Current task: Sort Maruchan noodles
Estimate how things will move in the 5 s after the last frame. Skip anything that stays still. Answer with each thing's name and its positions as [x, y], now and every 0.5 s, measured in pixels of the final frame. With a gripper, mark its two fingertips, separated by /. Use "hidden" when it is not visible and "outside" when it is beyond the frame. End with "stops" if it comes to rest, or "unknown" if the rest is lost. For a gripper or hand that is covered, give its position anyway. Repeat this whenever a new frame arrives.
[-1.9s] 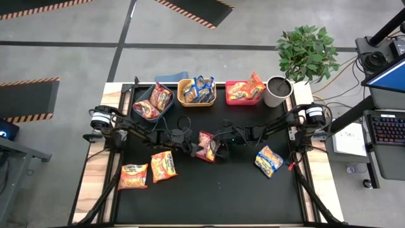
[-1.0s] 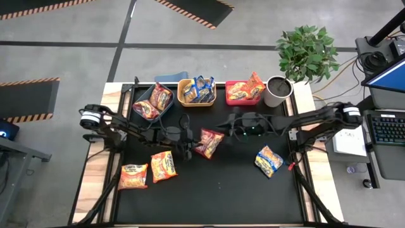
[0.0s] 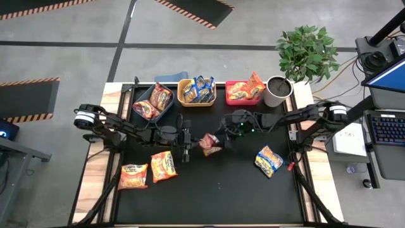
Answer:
dark red noodle packet: [210, 144] [208, 142] [205, 138] [202, 130] [193, 105] [170, 94] [159, 97] [157, 98] stops
left gripper: [203, 143]/[203, 144] [200, 143]/[200, 144] [194, 142]/[194, 143] [181, 130]/[181, 131] [149, 101]/[150, 103] [140, 91]/[142, 92] [139, 88]/[140, 89] [139, 88]/[140, 89] [142, 90]/[143, 91] [145, 91]/[146, 93] [147, 93]/[149, 94]
right gripper: [208, 135]/[212, 146] [208, 138]/[209, 143] [207, 134]/[208, 138] [206, 127]/[207, 130] [197, 104]/[197, 108] [173, 93]/[174, 96] [161, 93]/[161, 96] [159, 96]/[160, 99] [162, 94]/[163, 99] [164, 92]/[166, 99] [166, 91]/[168, 98]

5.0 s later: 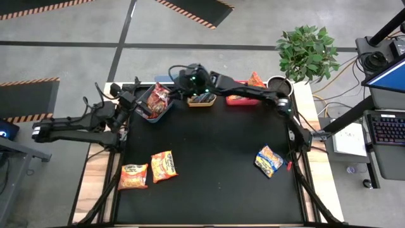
dark red noodle packet: [158, 101] [157, 101] [157, 101] [156, 102] [155, 102] [153, 103] [150, 104] stops
blue noodle packet: [269, 161] [269, 161] [269, 161] [269, 161] [269, 161] [269, 161] [269, 161] [269, 162] [258, 161] [241, 159] [233, 157]
left gripper: [147, 93]/[149, 94] [164, 99]/[164, 101] [175, 99]/[175, 100] [167, 101]/[167, 102] [167, 106]/[167, 107] [175, 118]/[175, 119] [183, 130]/[183, 131] [188, 134]/[188, 135] stops
right gripper: [166, 91]/[168, 98] [191, 110]/[193, 116] [212, 121]/[213, 125] [215, 120]/[216, 124] [218, 124]/[220, 127] [225, 132]/[227, 135] [232, 140]/[234, 143] [253, 155]/[255, 157] [251, 156]/[253, 158] [233, 150]/[235, 152] [232, 150]/[233, 153]

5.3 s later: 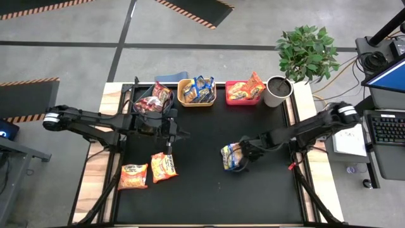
blue noodle packet: [233, 156] [194, 148] [194, 148] [194, 148] [194, 147] [193, 146] [191, 145] [192, 144] [195, 136] [202, 117] [208, 99]
left gripper: [190, 134]/[190, 135] [186, 136]/[186, 137] [183, 143]/[183, 144] [189, 149]/[188, 150] [188, 149]/[188, 150] [188, 149]/[187, 150] [188, 149]/[187, 150] [187, 146]/[187, 148] [188, 136]/[188, 137] [192, 119]/[192, 120] [196, 102]/[196, 103]
right gripper: [238, 154]/[239, 156] [205, 146]/[206, 149] [204, 137]/[206, 142] [200, 132]/[205, 143] [195, 133]/[199, 145] [190, 136]/[193, 146] [190, 140]/[191, 144] [191, 139]/[193, 142] [196, 132]/[197, 134] [202, 116]/[203, 118] [208, 100]/[209, 103]

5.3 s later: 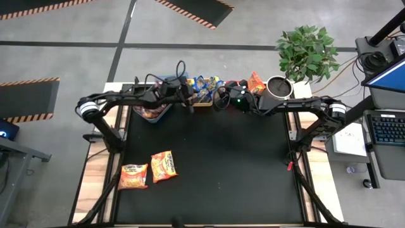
blue noodle packet: [212, 87] [208, 86] [201, 87] [198, 88] [196, 90] stops
left gripper: [199, 92]/[199, 93] [195, 96]/[195, 97] [192, 96]/[192, 97] [187, 93]/[187, 95] [180, 91]/[180, 92] [172, 91]/[173, 92] [172, 92]/[173, 94] [172, 92]/[173, 94] [172, 92]/[173, 94] [172, 92]/[173, 93] [175, 96]/[175, 98]
right gripper: [212, 90]/[213, 93] [208, 90]/[208, 93] [199, 91]/[200, 94] [194, 92]/[194, 95] [191, 92]/[192, 96] [190, 91]/[191, 97] [191, 87]/[193, 94] [189, 89]/[190, 95] [186, 91]/[188, 96] [186, 94]/[187, 97] [191, 102]/[192, 106]

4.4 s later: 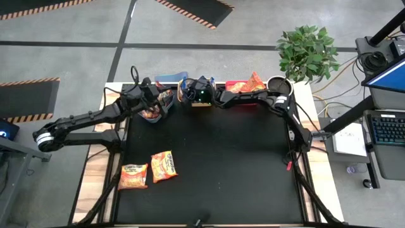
orange noodle packet: [163, 166] [163, 166] [163, 166] [163, 166] [164, 166] [204, 162] [227, 159] [213, 155] [203, 148] stops
left gripper: [172, 92]/[173, 94] [173, 91]/[173, 92] [182, 116]/[182, 118] [171, 150]/[170, 151] [164, 166]/[163, 168] [184, 163]/[184, 165] [182, 161]/[182, 163] [184, 157]/[184, 158] [186, 151]/[186, 153] [190, 146]/[190, 147] [190, 147]/[190, 148]
right gripper: [185, 92]/[187, 96] [188, 98]/[189, 102] [204, 118]/[205, 120] [205, 122]/[205, 124] [205, 123]/[205, 125] [204, 124]/[204, 126] [223, 153]/[223, 155] [221, 154]/[221, 156] [213, 144]/[213, 146] stops

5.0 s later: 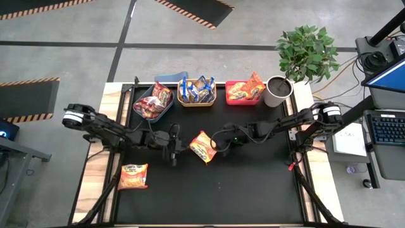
left gripper: [190, 147]/[190, 148] [192, 148]/[192, 149] [191, 149]/[191, 150] [192, 148]/[192, 149] [192, 140]/[192, 141] stops
right gripper: [215, 143]/[215, 145] [211, 146]/[212, 148] [208, 147]/[209, 149] [208, 148]/[208, 149] [208, 145]/[209, 148] [208, 144]/[209, 147] [209, 143]/[209, 146] [205, 144]/[207, 147] [200, 145]/[203, 147] stops

